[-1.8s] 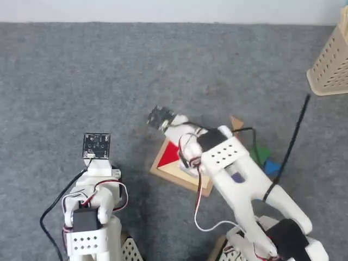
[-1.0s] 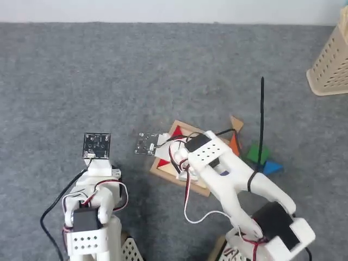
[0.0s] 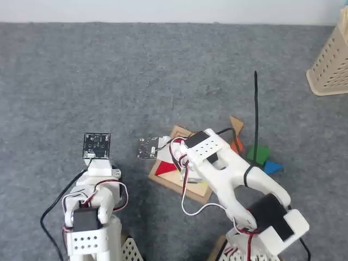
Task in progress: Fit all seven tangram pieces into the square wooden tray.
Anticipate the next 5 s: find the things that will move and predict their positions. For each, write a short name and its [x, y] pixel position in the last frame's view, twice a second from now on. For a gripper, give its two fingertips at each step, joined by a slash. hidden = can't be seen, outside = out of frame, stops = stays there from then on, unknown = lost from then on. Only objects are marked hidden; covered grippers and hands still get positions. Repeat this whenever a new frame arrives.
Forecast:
square wooden tray: [190, 164] [195, 164] [199, 165] [201, 165] [201, 166] [202, 166] [202, 166] [200, 163] [193, 159] stops
large red triangle: [173, 158] [178, 157] [182, 156] [184, 156] [185, 156] [185, 157] [185, 157] [183, 156] [176, 156] stops
large yellow triangle: [200, 166] [205, 164] [209, 162] [209, 158] [208, 153] [207, 150] [207, 150] [204, 146] [194, 142] stops
orange parallelogram: [237, 146] [241, 148] [245, 150] [247, 152] [248, 154] [249, 155] hidden hidden [250, 154] [251, 156] [253, 158]
green square: [259, 154] [262, 154] [265, 155] hidden hidden hidden hidden hidden [265, 153] [268, 155] [270, 158]
right gripper: [194, 174]/[198, 156] [199, 171]/[203, 154] [203, 169]/[209, 151] [207, 162]/[215, 147] [210, 154]/[222, 142] [213, 154]/[229, 145] [217, 168]/[236, 159] [216, 161]/[236, 155] [213, 132]/[231, 127] [221, 133]/[239, 129] [233, 143]/[250, 139]

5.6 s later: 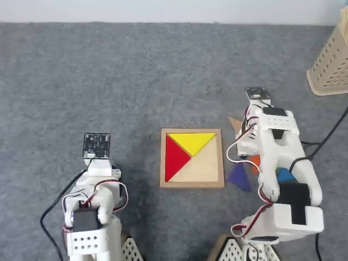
orange parallelogram: [254, 161] [256, 160] [254, 155] [252, 150] [248, 146] [244, 142] [240, 138] [240, 137] [239, 137] [247, 134] [252, 133]
green square: [273, 162] hidden hidden [277, 164] [276, 161] [276, 158] [275, 155] [275, 155] [275, 155] [281, 154] [284, 154]
right gripper: [247, 154]/[264, 151] [250, 158]/[266, 153] [246, 154]/[262, 150] [239, 150]/[257, 144] [237, 146]/[254, 140] [235, 142]/[251, 137] [233, 138]/[247, 133] [232, 137]/[248, 134] [231, 136]/[249, 135] [246, 127]/[262, 129] [250, 123]/[267, 126]

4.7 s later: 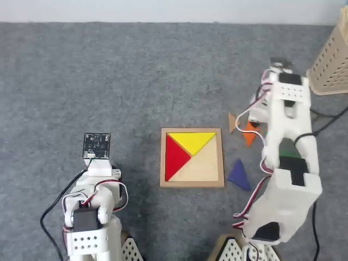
orange parallelogram: [251, 133] [253, 134] [256, 134] [260, 136] [264, 138] [258, 140] [250, 141] [242, 143] [243, 144] [243, 144] [242, 139]
green square: [284, 153] [283, 154] [283, 154] [284, 155] [285, 155] hidden hidden hidden hidden [282, 160] [283, 160]
right gripper: [253, 123]/[269, 126] [248, 123]/[265, 126] [244, 123]/[263, 126] [251, 126]/[268, 128] [257, 129]/[273, 130] [252, 132]/[267, 131] [244, 134]/[258, 132] [236, 137]/[249, 133] [237, 140]/[250, 136] [237, 144]/[250, 139] [237, 136]/[250, 134]

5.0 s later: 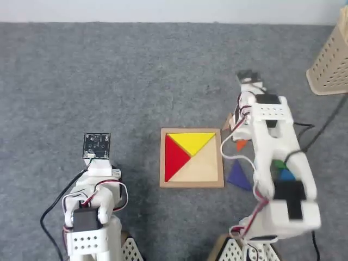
square wooden tray: [192, 158] [192, 158] [193, 158] [193, 158] [193, 158] [193, 158] [192, 156] [189, 151] [186, 146] [188, 144] [191, 144]
large red triangle: [175, 157] [175, 157] [175, 157] [176, 157] [176, 157] [176, 157] [175, 156] [172, 152] [170, 149] [172, 147] [175, 146]
large yellow triangle: [192, 141] [192, 141] [191, 141] [191, 141] [191, 141] [191, 141] [189, 139] [185, 134] [181, 130] [183, 128] [186, 127]
orange parallelogram: [242, 139] [212, 156] [213, 154] [213, 153] [213, 152] [212, 152] [209, 150] [206, 145] [202, 139] [204, 135] [207, 133]
right gripper: [237, 136]/[250, 134] [207, 153]/[219, 148] [207, 150]/[220, 146] [212, 145]/[226, 141] [214, 140]/[230, 137] [211, 142]/[226, 139] [212, 143]/[227, 139] [210, 144]/[225, 140] [209, 145]/[223, 141] [216, 137]/[230, 133] [224, 126]/[239, 124]

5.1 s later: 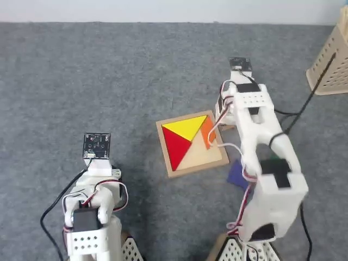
small tan triangle: [228, 124] [230, 122] [232, 120] [225, 125] [211, 135] [203, 142] [203, 144] [196, 147] [204, 144] stops
right gripper: [226, 124]/[241, 122] [227, 122]/[241, 120] [227, 120]/[241, 118] [220, 125]/[232, 122] [206, 134]/[218, 130] [198, 140]/[209, 135] [198, 141]/[209, 136] [191, 145]/[202, 139] [199, 142]/[210, 137] [200, 142]/[212, 137] [198, 144]/[211, 139]

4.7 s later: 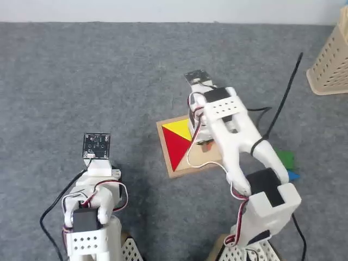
square wooden tray: [192, 144] [192, 144] [192, 144] [193, 142] [195, 139] stops
orange parallelogram: [209, 133] hidden hidden hidden [210, 124] stops
small tan triangle: [204, 144] [204, 143] [203, 141] [203, 138] [202, 134] stops
green square: [284, 160] [284, 160] [284, 160] [284, 160] [284, 160] [284, 160] [280, 158] [278, 157] [267, 156] hidden hidden
right gripper: [200, 142]/[212, 138] [197, 146]/[210, 140] [194, 149]/[208, 143] [195, 145]/[209, 139] [199, 136]/[213, 130] [238, 143]/[257, 143] [267, 153]/[287, 155] [271, 154]/[290, 155] [259, 149]/[277, 147] [243, 149]/[263, 144] [246, 150]/[266, 146]

